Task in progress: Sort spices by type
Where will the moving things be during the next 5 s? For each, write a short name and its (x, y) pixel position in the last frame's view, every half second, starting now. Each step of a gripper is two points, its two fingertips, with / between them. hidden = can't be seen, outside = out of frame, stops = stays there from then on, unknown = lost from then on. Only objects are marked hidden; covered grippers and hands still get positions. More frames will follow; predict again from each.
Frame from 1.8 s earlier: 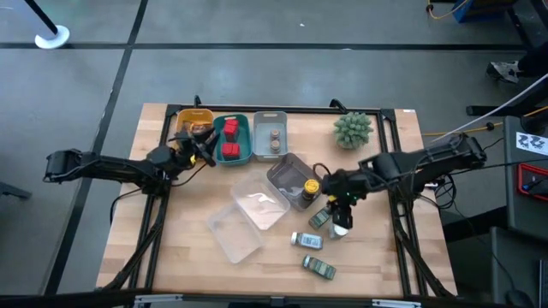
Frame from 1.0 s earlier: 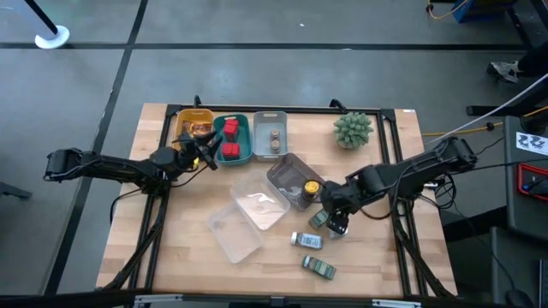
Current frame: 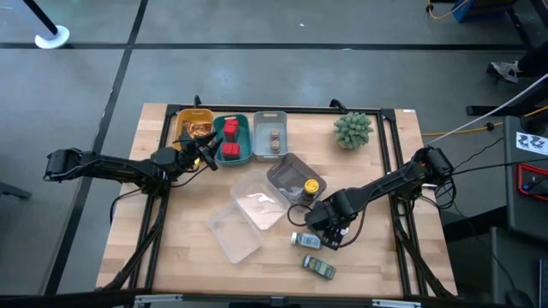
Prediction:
robot's right gripper: (334, 236)/(341, 221) (338, 238)/(341, 223) (340, 239)/(340, 223) (340, 237)/(339, 225) (335, 241)/(335, 228) (323, 230)/(322, 217) (295, 205)/(292, 192) (288, 207)/(282, 196) (288, 210)/(280, 199) (286, 209)/(279, 197) (283, 203)/(278, 190)

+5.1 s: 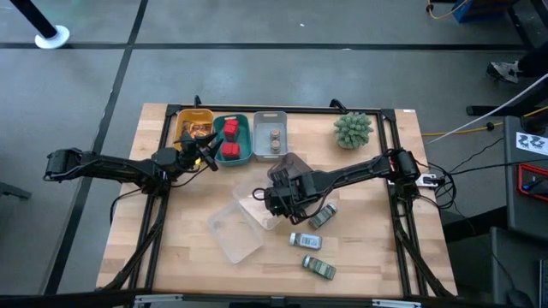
robot's left gripper: (218, 135)/(223, 139) (218, 137)/(221, 144) (216, 141)/(219, 149) (217, 142)/(219, 149) (218, 143)/(221, 151) (218, 143)/(220, 151) (218, 143)/(221, 151) (219, 144)/(222, 152) (219, 144)/(222, 152) (220, 146)/(222, 154) (222, 151)/(223, 160)
robot's right gripper: (283, 203)/(278, 191) (283, 205)/(278, 193) (290, 202)/(284, 190) (292, 212)/(292, 198) (301, 239)/(303, 225) (294, 247)/(296, 233) (292, 246)/(294, 233) (294, 245)/(297, 231) (297, 243)/(299, 231) (291, 250)/(293, 239) (274, 241)/(275, 228)

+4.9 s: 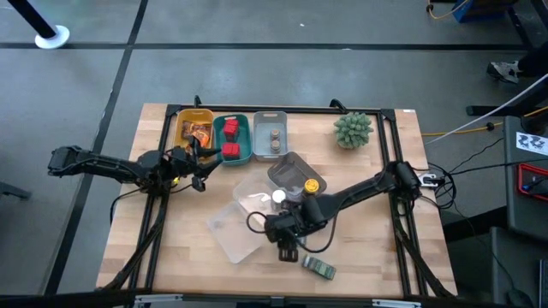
white-capped spice bottle with pale label: hidden (256, 215) (247, 191) (247, 191) (247, 192) (250, 192) hidden hidden hidden hidden hidden
robot's left gripper: (222, 151)/(223, 160) (223, 152)/(224, 161) (230, 164)/(230, 173) (233, 177)/(233, 185) (240, 179)/(240, 188) (243, 179)/(243, 188) (247, 180)/(247, 189) (248, 181)/(248, 190) (241, 177)/(241, 186) (236, 175)/(235, 184) (236, 176)/(236, 185)
robot's right gripper: (279, 243)/(280, 231) (250, 220)/(249, 206) (238, 193)/(238, 181) (242, 193)/(241, 181) (240, 193)/(240, 181) (244, 194)/(244, 181) (248, 194)/(248, 182) stops

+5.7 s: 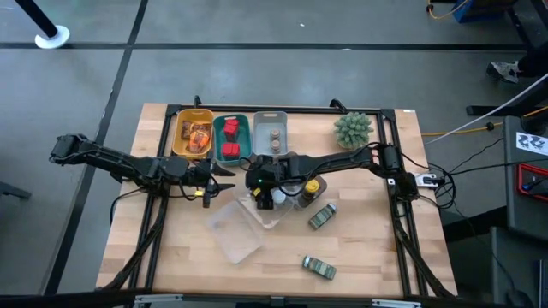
green herb bottle: (319, 267) (319, 267) (319, 267) (319, 267) hidden (319, 267) (319, 267) (318, 267) (317, 266) hidden (313, 253)
robot's right gripper: (252, 194)/(253, 177) (257, 192)/(258, 175) (290, 228)/(290, 210) (293, 258)/(301, 239) (298, 272)/(307, 256) (302, 270)/(311, 254) (305, 269)/(312, 254) (305, 264)/(310, 254) (304, 258)/(308, 248) (303, 250)/(305, 246) (303, 252)/(306, 243)

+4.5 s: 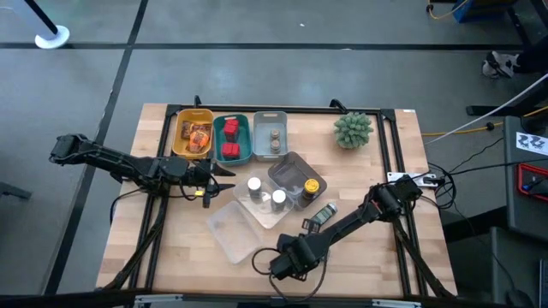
green herb bottle: hidden (313, 253) (313, 253) (313, 252) (313, 252) (308, 248) (301, 244) (286, 235) (262, 222) (234, 219) (221, 220)
robot's left gripper: (236, 176)/(236, 185) (236, 176)/(236, 185) (236, 176)/(236, 185) (236, 176)/(235, 185) (236, 176)/(235, 185) (236, 176)/(235, 185) (234, 173)/(233, 182) (226, 166)/(225, 176) (225, 166)/(224, 175) (225, 166)/(224, 176) (221, 163)/(220, 173)
robot's right gripper: (303, 250)/(305, 246) (303, 252)/(306, 243) (302, 254)/(306, 240) (299, 253)/(302, 239) (299, 253)/(301, 241) (296, 251)/(298, 239) (288, 249)/(289, 237) (273, 242)/(272, 230) (252, 229)/(249, 217) (224, 225)/(219, 212) (210, 232)/(205, 219)

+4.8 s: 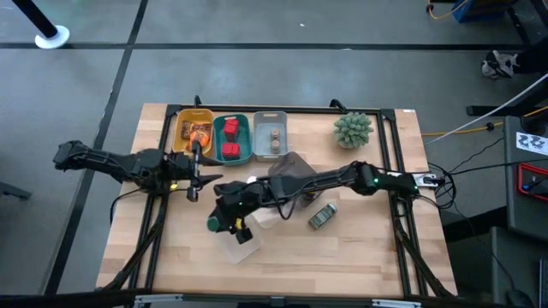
robot's left gripper: (223, 165)/(223, 175) (215, 160)/(215, 170) (208, 158)/(208, 168) (208, 159)/(208, 169) (208, 159)/(208, 169) (209, 159)/(208, 169) (209, 160)/(209, 170) (212, 170)/(211, 180) stops
robot's right gripper: (216, 230)/(211, 217) (207, 233)/(202, 221) (208, 226)/(203, 214) (210, 224)/(205, 211) (211, 225)/(205, 210) (216, 219)/(211, 203) (229, 214)/(224, 199) (243, 207)/(240, 189) (291, 208)/(293, 191) (315, 227)/(316, 210) (331, 221)/(329, 205)

